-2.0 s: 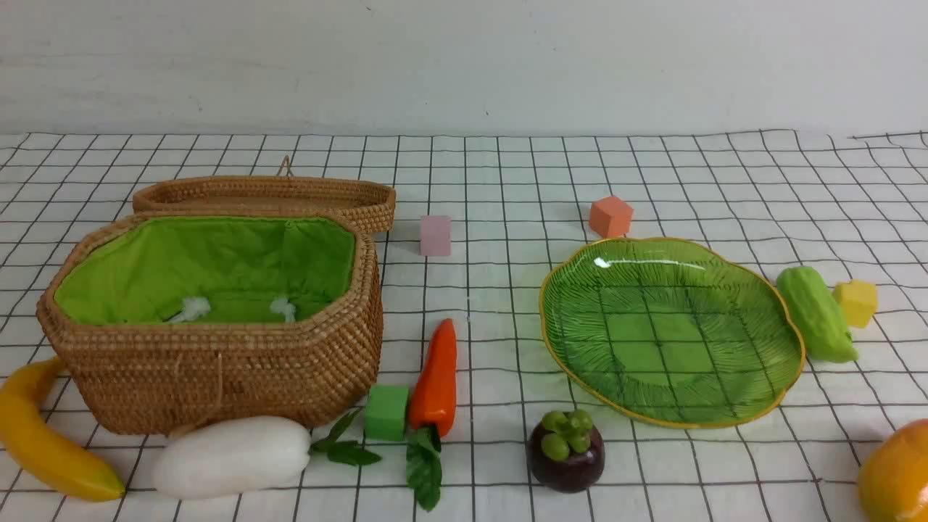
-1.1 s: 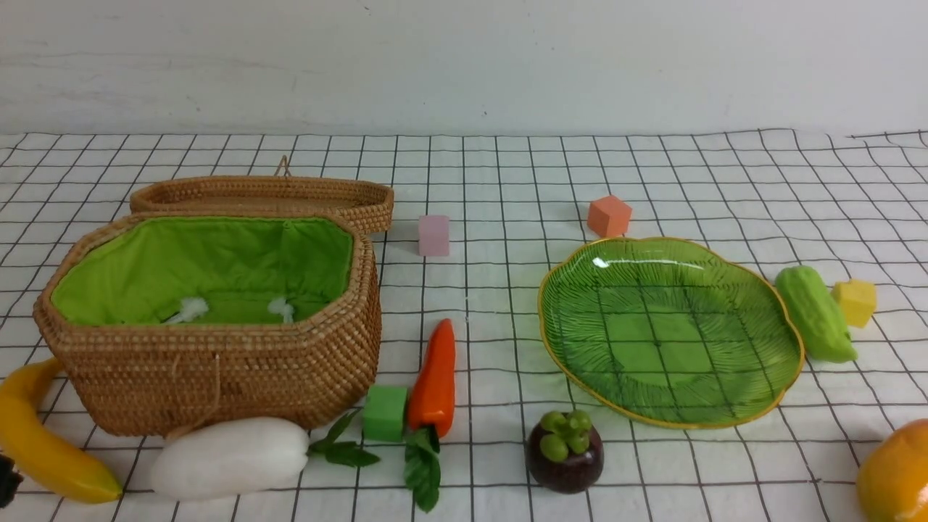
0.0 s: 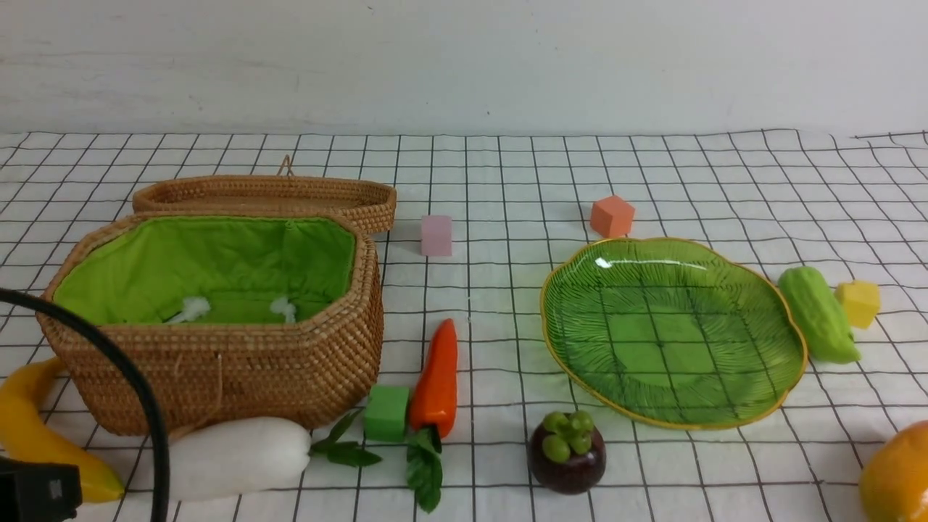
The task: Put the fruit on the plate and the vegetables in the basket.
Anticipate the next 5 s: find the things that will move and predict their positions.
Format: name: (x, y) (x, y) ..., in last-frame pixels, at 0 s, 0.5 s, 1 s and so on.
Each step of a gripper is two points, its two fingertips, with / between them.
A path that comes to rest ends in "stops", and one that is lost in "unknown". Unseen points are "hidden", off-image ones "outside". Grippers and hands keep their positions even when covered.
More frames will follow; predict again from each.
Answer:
yellow banana: (36, 439) (36, 439) (36, 439) (36, 439) (36, 439) (26, 444) (17, 448) hidden (316, 237) (618, 264) (671, 295)
robot's left gripper: (69, 494)/(69, 494) outside outside outside/(21, 431) outside/(44, 418) outside/(42, 421) outside/(32, 432) outside (324, 222)/(358, 243) (638, 240)/(664, 268) (668, 264)/(703, 300)

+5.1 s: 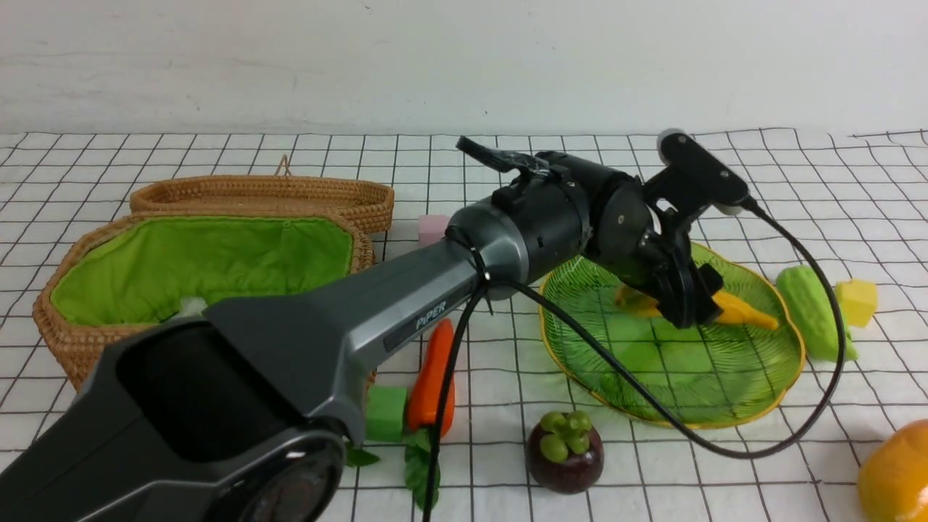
yellow banana: (682, 302) (660, 296) stops
white radish with leaves: (239, 455) (239, 455) (239, 455) (239, 461) (238, 467) (238, 473) (253, 478) (238, 429) (179, 243) (205, 279) (225, 304)
robot's left gripper: (664, 257)/(707, 299) (599, 177)/(607, 181) (299, 442)/(301, 446) (192, 464)/outside (222, 420)/(243, 481) (235, 448)/(246, 513) (251, 469)/outside (227, 442)/(247, 505) (143, 184)/(173, 251) (138, 202)/(170, 286) (267, 361)/(292, 372)

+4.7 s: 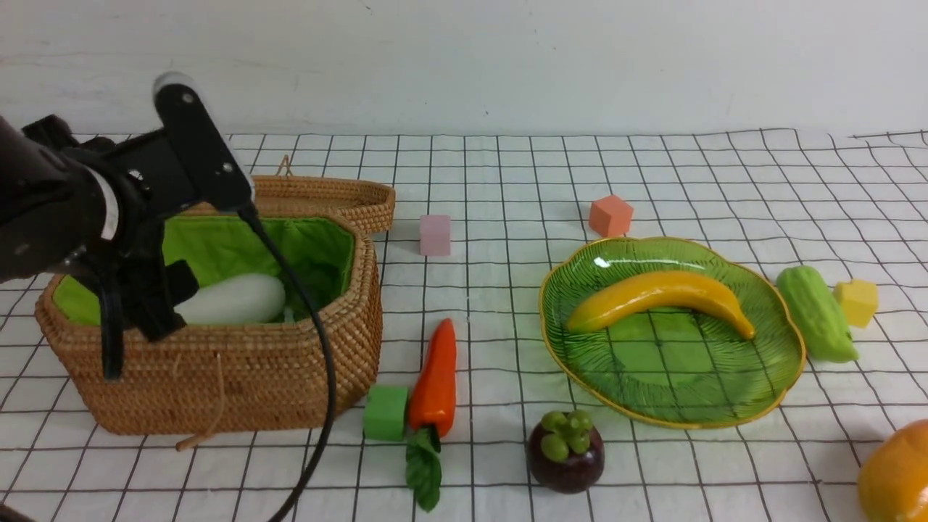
orange carrot with leaves: (434, 402) (434, 402) (434, 402) (438, 402) (461, 377) (314, 220) hidden hidden hidden hidden hidden
purple mangosteen: (566, 452) (566, 452) (566, 452) (566, 452) (566, 452) (566, 452) (566, 452) (566, 452) (566, 452) (572, 442) (602, 392)
robot's left gripper: (126, 208)/(173, 282) (375, 405)/(387, 411) (444, 369)/(499, 398) (414, 395)/(466, 419) (433, 389)/(475, 407) (309, 204)/(342, 254) (177, 208)/(189, 267) (258, 257)/(289, 282) (537, 430)/(567, 469) (562, 412)/(601, 478) (530, 404)/(554, 446)

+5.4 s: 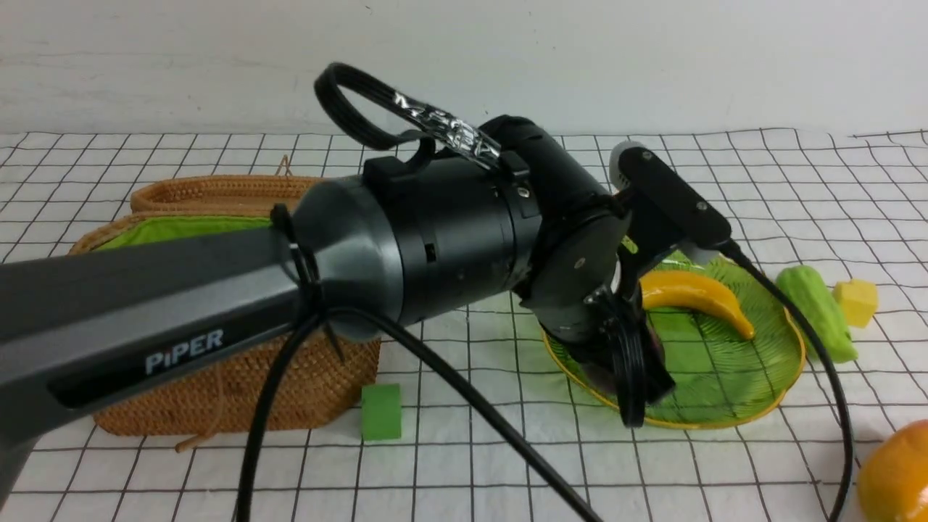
purple mangosteen: (626, 352) (664, 343) (692, 333) (697, 331) (689, 339) (682, 334) (681, 331) (685, 332) (667, 323) stops
orange mango: (903, 476) (903, 476) (903, 476) (903, 476) (903, 476) (903, 476) (892, 449) (787, 351) (735, 341) (731, 347) (737, 351)
robot's left gripper: (597, 329)/(605, 339) (664, 325)/(679, 340) (606, 251)/(671, 304) (321, 288)/(321, 288) (54, 458)/(54, 458) (65, 480)/(65, 480) (84, 491)/(84, 491) stops
robot's right gripper: outside outside outside outside outside (881, 447)/outside (846, 455)/(916, 489) (723, 303)/(781, 318) (746, 262)/(816, 273) (824, 264)/(877, 268) (771, 303)/(825, 307)

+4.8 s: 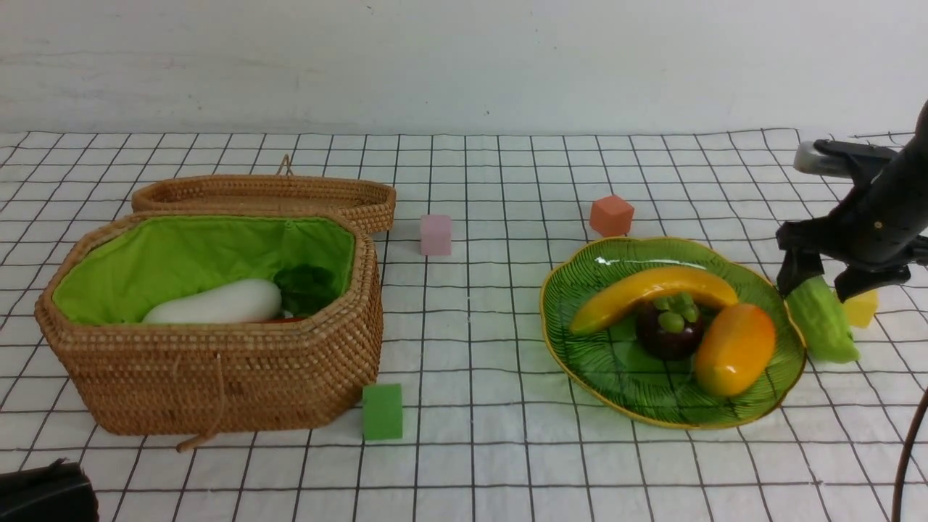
green bitter gourd: (816, 313) (821, 315) (713, 183) (324, 232) (238, 294) (232, 332) stops
robot's left gripper: (83, 489)/(85, 493) (83, 489)/(86, 494) outside outside outside outside (190, 488)/(197, 495) outside outside stops
robot's right gripper: (779, 289)/(833, 293) (778, 310)/(822, 312) (641, 167)/(679, 164) (198, 201)/(241, 157) (157, 125)/(242, 74) (555, 42)/outside (816, 234)/(883, 213) outside outside outside outside

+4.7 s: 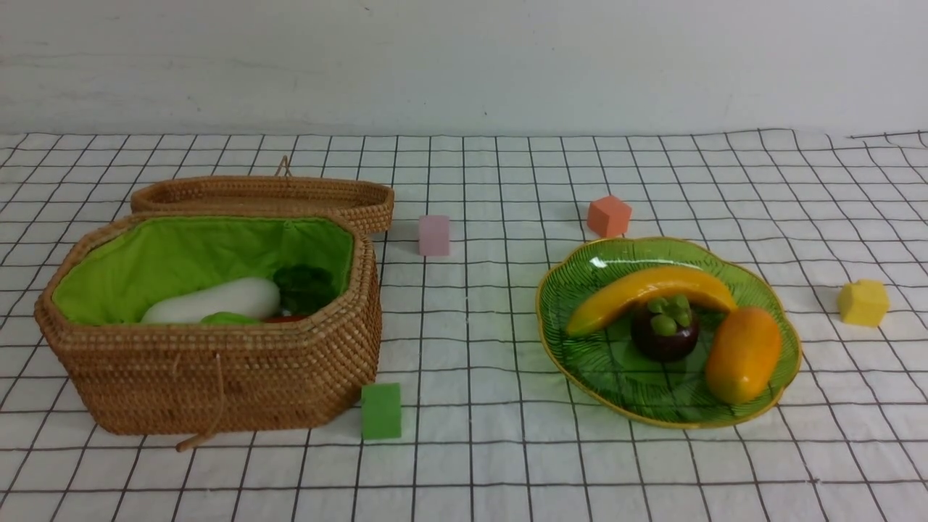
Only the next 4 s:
robot's left gripper: outside outside outside outside outside (8, 505)/(8, 505) outside stops

